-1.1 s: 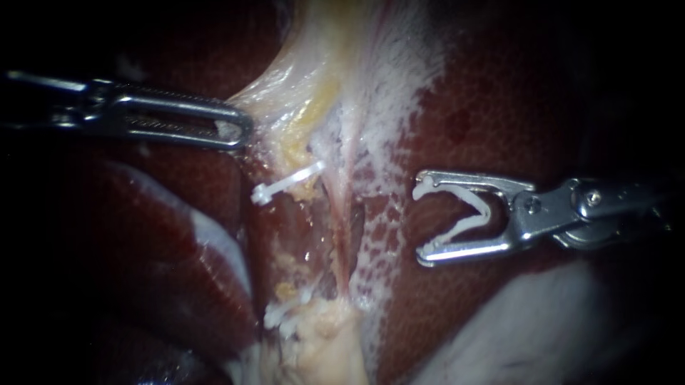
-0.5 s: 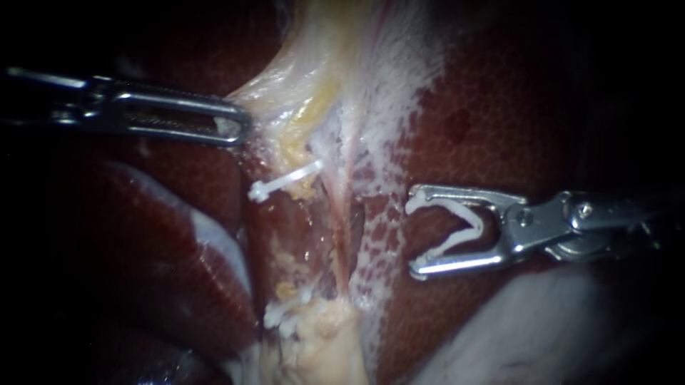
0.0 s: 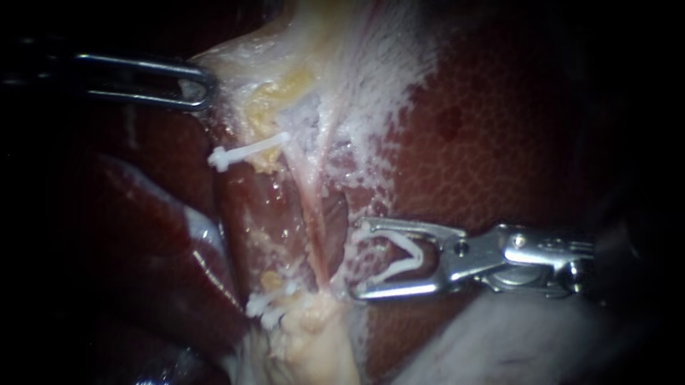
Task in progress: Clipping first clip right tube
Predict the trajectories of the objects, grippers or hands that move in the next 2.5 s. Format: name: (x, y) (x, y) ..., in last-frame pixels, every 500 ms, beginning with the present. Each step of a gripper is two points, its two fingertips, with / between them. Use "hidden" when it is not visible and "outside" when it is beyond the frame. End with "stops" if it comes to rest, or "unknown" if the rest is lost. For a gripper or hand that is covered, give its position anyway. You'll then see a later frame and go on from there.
open white surgical clip: (389, 258) (359, 263) (339, 278) (328, 292) (328, 303) (328, 313)
right gripper: (359, 224)/(351, 294) (329, 232)/(322, 302) (309, 248)/(303, 320) (296, 263)/(294, 334) (295, 276)/(298, 344) (294, 290)/(301, 353)

